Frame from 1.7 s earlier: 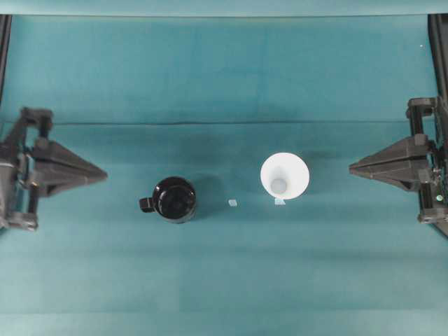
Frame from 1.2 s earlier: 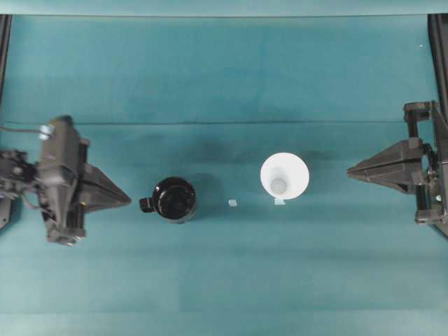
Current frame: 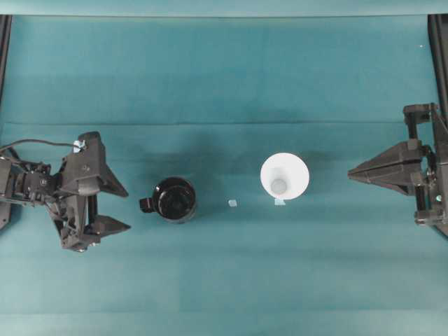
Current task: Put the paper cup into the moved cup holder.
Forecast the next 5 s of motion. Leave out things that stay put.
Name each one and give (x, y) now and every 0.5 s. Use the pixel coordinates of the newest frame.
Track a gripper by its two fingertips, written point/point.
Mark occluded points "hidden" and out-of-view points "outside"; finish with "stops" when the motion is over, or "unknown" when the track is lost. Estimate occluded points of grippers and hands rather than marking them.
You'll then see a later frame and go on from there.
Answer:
black cup holder with handle: (173, 200) (173, 200) (173, 200) (173, 200) (173, 199) (177, 200) (196, 198) (220, 185) (227, 184) (228, 190) (228, 192)
robot's left gripper: (128, 190)/(130, 231) (122, 190)/(125, 231) (142, 181)/(146, 222) (152, 185)/(157, 223) (153, 193)/(155, 215) (160, 201)/(160, 210) (172, 199)/(172, 209) (202, 187)/(202, 197) (210, 184)/(210, 194) (212, 190)/(212, 200) (209, 191)/(209, 201)

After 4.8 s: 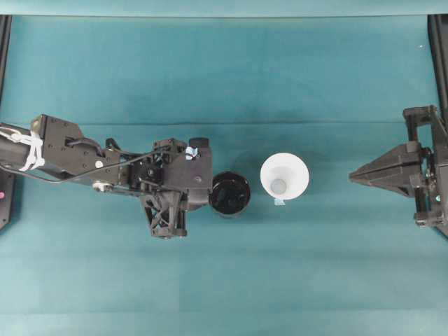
robot's left gripper: (209, 194)/(208, 203) (210, 188)/(210, 197) (209, 175)/(210, 211) (206, 175)/(208, 212) (180, 175)/(180, 214) (166, 179)/(166, 218) (166, 179)/(166, 218) (162, 181)/(162, 219) stops
robot's right gripper: (357, 176)/(357, 175) (357, 176)/(357, 176) (357, 176)/(357, 176) (357, 177)/(357, 177) (344, 176)/(348, 159) (324, 164)/(346, 124) (307, 148)/(334, 109) (296, 166)/(322, 129) (289, 181)/(313, 147) (284, 184)/(307, 151) (288, 174)/(299, 159)

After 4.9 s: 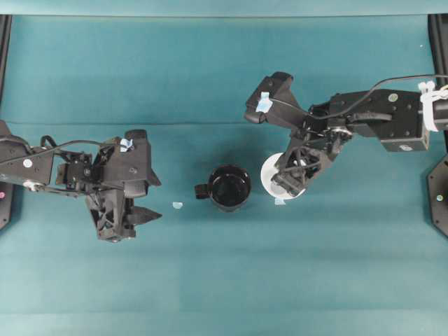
white paper cup: (284, 176) (283, 179) (285, 172) (252, 160) (246, 168) (239, 175) (232, 183) (232, 184) (230, 185) stops
robot's right gripper: (286, 177)/(301, 156) (295, 167)/(295, 167) (297, 157)/(297, 157) (265, 144)/(265, 144) (241, 163)/(241, 163) (245, 167)/(245, 167) (245, 168)/(245, 168) (244, 171)/(244, 170) (242, 175)/(245, 170) (234, 187)/(253, 158) (235, 186)/(254, 157)

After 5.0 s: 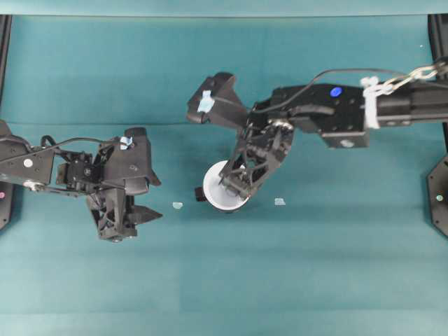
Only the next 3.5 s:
robot's right gripper: (235, 186)/(254, 157) (238, 176)/(259, 146) (244, 167)/(264, 134) (264, 180)/(280, 145) (264, 182)/(279, 147) stops

